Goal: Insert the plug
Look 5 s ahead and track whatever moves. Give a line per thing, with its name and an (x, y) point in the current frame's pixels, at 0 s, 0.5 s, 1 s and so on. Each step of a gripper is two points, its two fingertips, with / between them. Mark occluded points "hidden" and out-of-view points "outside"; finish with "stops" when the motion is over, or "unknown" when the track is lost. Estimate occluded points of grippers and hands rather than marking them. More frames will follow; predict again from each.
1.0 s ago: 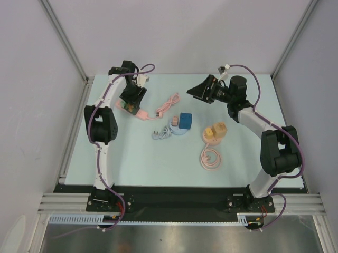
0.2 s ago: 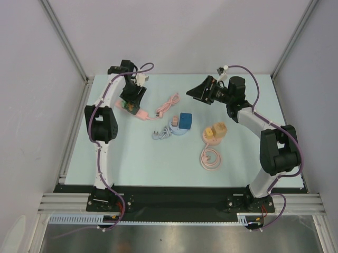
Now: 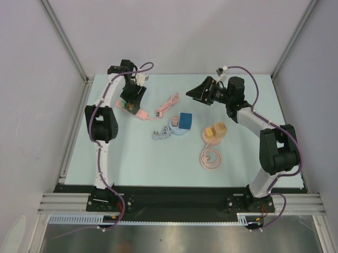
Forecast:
robot's left gripper: (130, 104)/(138, 108) (131, 104)/(139, 108) (133, 104)/(141, 108) (133, 103)/(141, 107) (129, 105)/(139, 109) (127, 105)/(137, 110) (124, 103)/(135, 108) (124, 103)/(133, 107) (120, 101)/(131, 105) (127, 102)/(127, 102) (126, 104)/(128, 105)

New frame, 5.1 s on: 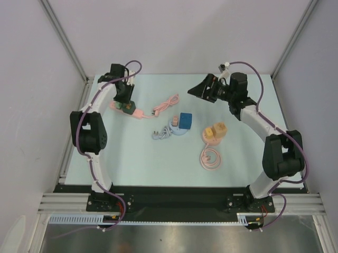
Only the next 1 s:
robot's left gripper: (123, 102)/(129, 103) (144, 88)/(161, 96) (139, 119)/(154, 130)
robot's right gripper: (189, 92)/(197, 95) (197, 101)/(210, 104) (213, 113)/(228, 114)

